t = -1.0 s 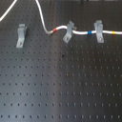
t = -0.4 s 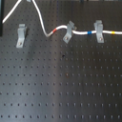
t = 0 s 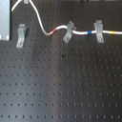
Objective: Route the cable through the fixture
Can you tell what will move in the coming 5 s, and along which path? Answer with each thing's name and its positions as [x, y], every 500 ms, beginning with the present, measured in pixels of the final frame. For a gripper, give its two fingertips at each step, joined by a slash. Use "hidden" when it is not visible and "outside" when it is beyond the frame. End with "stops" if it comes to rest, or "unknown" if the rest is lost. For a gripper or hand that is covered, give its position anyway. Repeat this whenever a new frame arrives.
white cable with colored bands: [54, 31] [55, 30] [57, 29] [58, 28] [58, 28] [59, 28] [59, 28] [59, 28] [59, 29] stops
robot gripper: [26, 3]/[27, 0] [22, 8]/[23, 5] [17, 14]/[18, 11] [15, 18]/[16, 14] [15, 20]/[16, 16] [14, 22]/[15, 18] [13, 24]/[14, 20] [12, 26]/[14, 22] [10, 24]/[12, 21] [10, 24]/[11, 21] [10, 26]/[12, 23]

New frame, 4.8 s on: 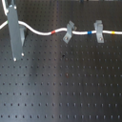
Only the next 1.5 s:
robot gripper: [10, 25]/[12, 22] [10, 29]/[11, 25] [10, 33]/[11, 30] [9, 38]/[11, 34]

